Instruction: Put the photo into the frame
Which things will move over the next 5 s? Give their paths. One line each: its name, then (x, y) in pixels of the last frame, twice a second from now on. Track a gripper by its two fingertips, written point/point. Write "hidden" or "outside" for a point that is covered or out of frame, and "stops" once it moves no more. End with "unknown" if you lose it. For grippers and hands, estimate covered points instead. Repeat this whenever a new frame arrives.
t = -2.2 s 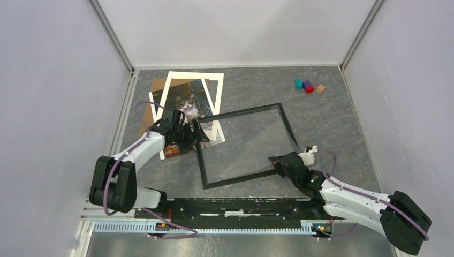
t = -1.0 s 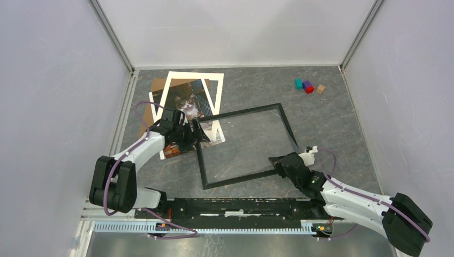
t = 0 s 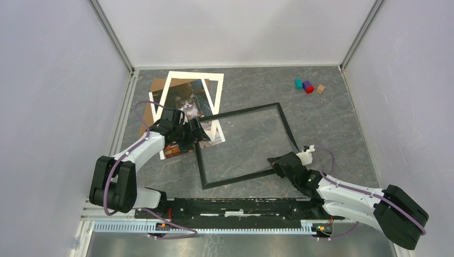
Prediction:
black picture frame: (245, 144) (245, 144) (245, 144) (245, 144) (245, 144) (245, 144) (246, 144) (254, 146) (268, 148) (276, 148) (277, 148)
robot's left gripper: (195, 147)/(209, 139) (195, 147)/(209, 139) (195, 147)/(210, 139) (195, 148)/(209, 140) (193, 149)/(208, 142) (194, 156)/(209, 150) (197, 158)/(213, 152) (205, 158)/(219, 152) (223, 154)/(239, 150) (226, 151)/(245, 149) (190, 118)/(206, 110)
robot's right gripper: (268, 159)/(268, 159) (268, 160)/(268, 160) (267, 159)/(269, 162) (262, 154)/(275, 164) (271, 167)/(290, 168) (278, 139)/(297, 138) (286, 131)/(303, 132) (288, 136)/(297, 137) (310, 143)/(320, 147) (311, 141)/(328, 148) (258, 107)/(274, 106)

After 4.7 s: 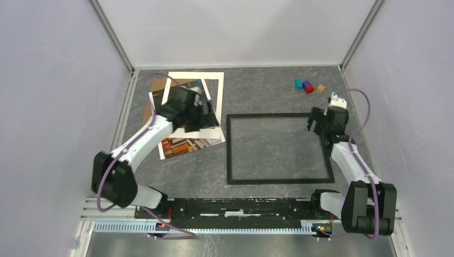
cream mat board: (192, 104) (192, 104) (192, 104) (192, 104) (192, 104) (191, 103) (195, 103) (196, 103) (198, 103) (199, 102) (221, 106)
robot's left gripper: (202, 130)/(220, 126) (194, 122)/(208, 114) (191, 129)/(205, 119) (191, 132)/(204, 121) (191, 132)/(204, 121) (192, 131)/(205, 121) (193, 131)/(206, 121) (194, 131)/(207, 120) (196, 131)/(208, 120) (192, 133)/(206, 122) (178, 100)/(194, 93)
robot's right gripper: (309, 123)/(328, 128) (220, 117)/(232, 116) (210, 128)/(221, 127) (212, 129)/(222, 129) (205, 129)/(214, 131) (202, 120)/(210, 125) (205, 122)/(211, 128) (207, 117)/(210, 122) (207, 122)/(210, 127) (216, 127)/(216, 127) (239, 78)/(239, 78)

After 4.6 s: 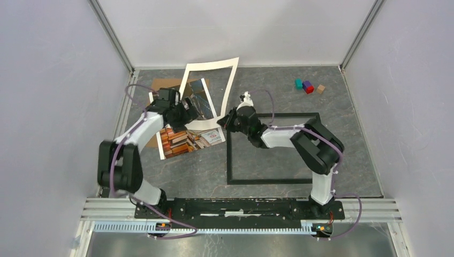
cream mat board: (205, 96) (227, 109) (249, 123) (244, 132) (242, 139) (240, 139) (240, 139) (242, 136) (247, 137) (254, 143) (265, 147)
robot's left gripper: (188, 128)/(202, 118) (180, 102)/(197, 96) (158, 130)/(177, 121) (189, 140)/(206, 133) (193, 172)/(205, 159) (197, 159)/(201, 147) (197, 153)/(199, 141) (200, 140)/(201, 140) (207, 136)/(207, 136) (215, 147)/(215, 147) (227, 152)/(227, 152)
robot's right gripper: (219, 120)/(219, 120) (257, 79)/(257, 79) (284, 130)/(284, 130) (284, 152)/(284, 152) (282, 156)/(282, 156) (282, 154)/(282, 154) (282, 155)/(282, 155) (284, 161)/(281, 150) (277, 155)/(284, 133) (279, 139)/(296, 121) (275, 139)/(293, 122)

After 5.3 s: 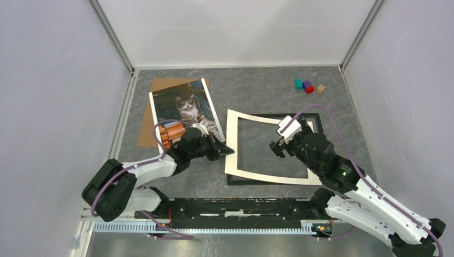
robot's left gripper: (233, 150)/(233, 150) (242, 148)/(242, 148) (242, 151)/(246, 147) (216, 150)/(233, 145) (219, 154)/(231, 149) (217, 162)/(230, 155) (214, 162)/(227, 155) (212, 161)/(225, 153) (179, 137)/(192, 124) (178, 145)/(190, 132) (178, 145)/(190, 132)
robot's right gripper: (272, 140)/(289, 124) (273, 140)/(291, 124) (273, 141)/(290, 125) (267, 141)/(285, 127) (241, 151)/(255, 139) (237, 175)/(243, 170) (236, 175)/(240, 170) (231, 170)/(234, 167) (210, 138)/(222, 134) (214, 136)/(227, 137) (212, 136)/(223, 139)

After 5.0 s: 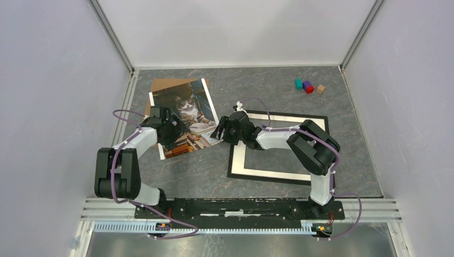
cat photo: (185, 118) (184, 117) (193, 104) (237, 105) (257, 135) (251, 138) (252, 140) (259, 141) (264, 143) (267, 142) (268, 141)
robot's left gripper: (178, 145)/(190, 132) (178, 144)/(190, 131) (171, 127)/(186, 115) (174, 126)/(189, 116) (184, 143)/(197, 133) (200, 149)/(213, 140) (202, 152)/(216, 143) (214, 156)/(225, 145) (217, 158)/(228, 147) stops
robot's right gripper: (212, 135)/(222, 139) (213, 132)/(213, 132) (216, 109)/(216, 109) (272, 117)/(272, 117) (285, 159)/(285, 159) (281, 161)/(281, 161) (280, 162)/(280, 162) (290, 163)/(286, 153) (281, 170)/(280, 148) (267, 157)/(276, 135) (267, 139)/(285, 124)

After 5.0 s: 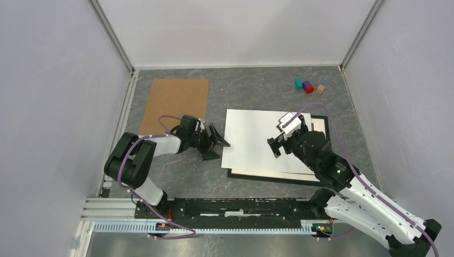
cat photo: (268, 141) (269, 141) (272, 141) (273, 141) (275, 143) (277, 143) (280, 144) stops
robot's left gripper: (220, 156)/(229, 145) (227, 152)/(228, 150) (235, 151)/(235, 151) (237, 149)/(237, 149) (243, 146)/(243, 146) (246, 144)/(246, 144) (237, 153)/(237, 153) (243, 147)/(243, 147) (247, 149)/(247, 149) (246, 153)/(246, 153) (248, 155)/(248, 155)
robot's right gripper: (268, 138)/(286, 124) (271, 136)/(290, 122) (271, 136)/(290, 122) (272, 136)/(291, 122) (272, 135)/(292, 122) (274, 135)/(294, 122) (275, 134)/(295, 122) stops

